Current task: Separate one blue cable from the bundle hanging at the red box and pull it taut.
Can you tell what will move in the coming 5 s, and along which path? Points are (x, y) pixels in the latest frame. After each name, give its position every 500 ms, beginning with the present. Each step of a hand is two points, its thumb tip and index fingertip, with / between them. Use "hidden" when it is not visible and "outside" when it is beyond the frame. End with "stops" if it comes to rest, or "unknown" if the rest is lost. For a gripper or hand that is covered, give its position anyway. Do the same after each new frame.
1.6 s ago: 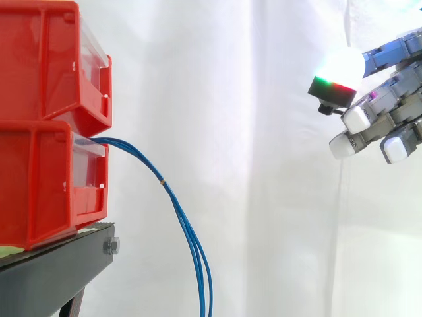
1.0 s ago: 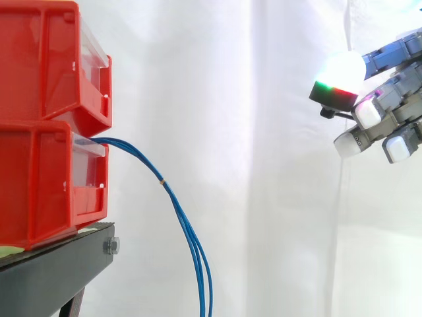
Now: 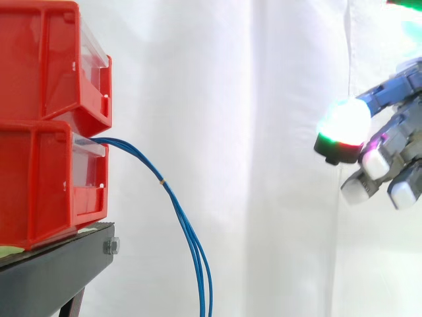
blue cable: (175, 200) (175, 200) (175, 200) (175, 200) (175, 200) (175, 200) (173, 200) (178, 199) (189, 192) (192, 187) (205, 169)
blue cable: (174, 201) (174, 201) (174, 201) (174, 201) (174, 201) (174, 201) (172, 201) (176, 200) (186, 193) (189, 187) (199, 169)
blue cable: (173, 201) (173, 201) (173, 201) (173, 201) (173, 201) (173, 201) (171, 201) (176, 201) (187, 194) (190, 189) (201, 170)
five-fingered robot hand: (384, 22)/(329, 125) (343, 65)/(291, 157) (305, 104)/(254, 186) (271, 122)/(226, 203) (238, 140)/(197, 221) (219, 141)/(165, 236) (213, 148)/(146, 244) (196, 134)/(133, 215) (193, 106)/(123, 190) (188, 121)/(138, 189) (184, 99)/(136, 163)

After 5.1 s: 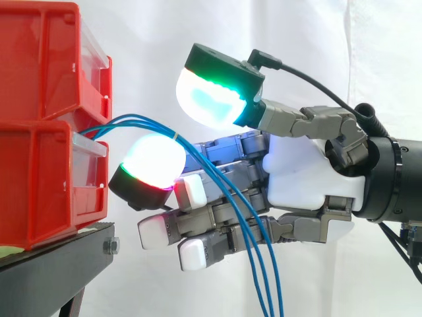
blue cable: (208, 164) (224, 153) (239, 142) (251, 133) (248, 134) (245, 136) stops
blue cable: (202, 164) (215, 150) (229, 135) (239, 124) (236, 125) (234, 126) stops
blue cable: (203, 165) (219, 153) (236, 142) (246, 136) (231, 154) (216, 173) (206, 190) (196, 201) (188, 206) (183, 210) (179, 215)
five-fingered robot hand: (183, 92)/(134, 157) (199, 89)/(156, 144) (216, 85)/(177, 132) (228, 84)/(194, 123) (224, 92)/(197, 127) (219, 99)/(199, 131) (216, 105)/(201, 135) (216, 98)/(202, 136) (215, 102)/(203, 137) (215, 85)/(203, 136) (214, 91)/(204, 135)

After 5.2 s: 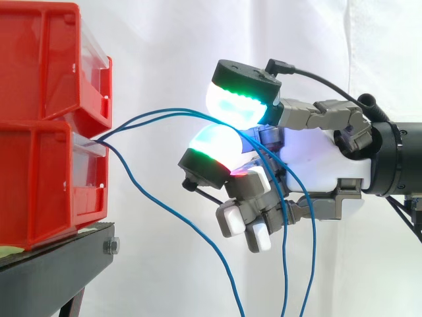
blue cable: (246, 137) (240, 143) (239, 146) (240, 148) (250, 146) (245, 144) (236, 146) (233, 147) (238, 146) stops
blue cable: (235, 130) (230, 136) (232, 140) (234, 144) (244, 146) (241, 144) (232, 143) (229, 144) (206, 170) (191, 187) (191, 188)
blue cable: (180, 217) (172, 217) (171, 220) (171, 223) (177, 224) (169, 225) (160, 225) stops
five-fingered robot hand: (212, 106)/(204, 135) (223, 115)/(203, 137) (222, 112)/(200, 138) (218, 105)/(198, 140) (216, 102)/(195, 140) (212, 110)/(193, 140) (211, 110)/(193, 142) (210, 116)/(193, 143) (217, 128)/(195, 139) (215, 113)/(196, 139) (209, 109)/(197, 140)

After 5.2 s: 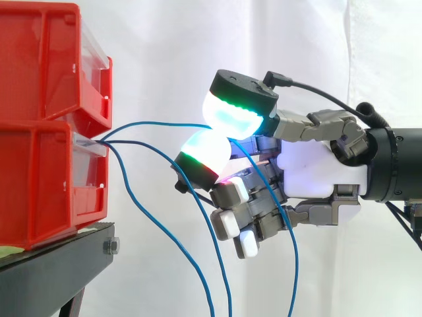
blue cable: (238, 145) (233, 151) (225, 157) (223, 157) (225, 159) (223, 162) (225, 164) (236, 164) (244, 165) (247, 168) (248, 173)
blue cable: (191, 188) (191, 188) (190, 188) (188, 188) (188, 188) (185, 189) (185, 190) stops
five-fingered robot hand: (208, 115)/(198, 140) (210, 119)/(202, 154) (215, 143)/(206, 166) (208, 137)/(205, 167) (209, 144)/(205, 167) (210, 140)/(204, 167) (210, 136)/(204, 166) (209, 133)/(202, 166) (210, 133)/(200, 166) (209, 137)/(197, 170) (207, 143)/(195, 176)

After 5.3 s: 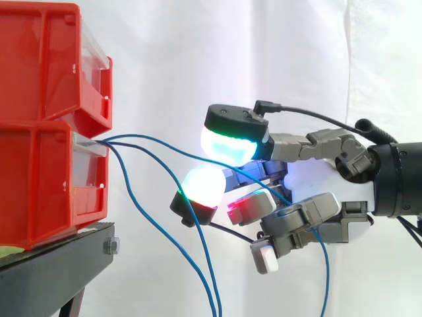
blue cable: (249, 176) (249, 174) (251, 182) (248, 178) (247, 174) (245, 169) (244, 167) (245, 170) (246, 172) (246, 182) (247, 184)
five-fingered robot hand: (206, 147)/(194, 179) (206, 142)/(192, 178) (206, 151)/(198, 177) (207, 146)/(198, 176) (207, 143)/(201, 169) (208, 137)/(202, 163) (210, 134)/(202, 163) (214, 137)/(204, 170) (217, 140)/(205, 177) (215, 153)/(205, 180) (214, 155)/(205, 179)

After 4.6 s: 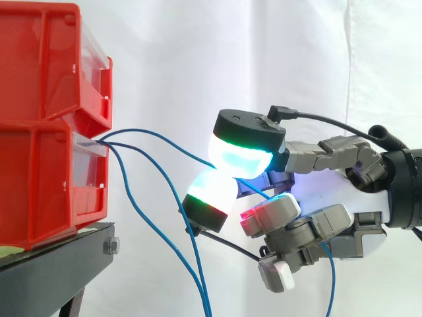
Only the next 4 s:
robot's hand: (269, 190) (272, 189) (272, 190) (272, 190) (272, 190) (290, 179) stops

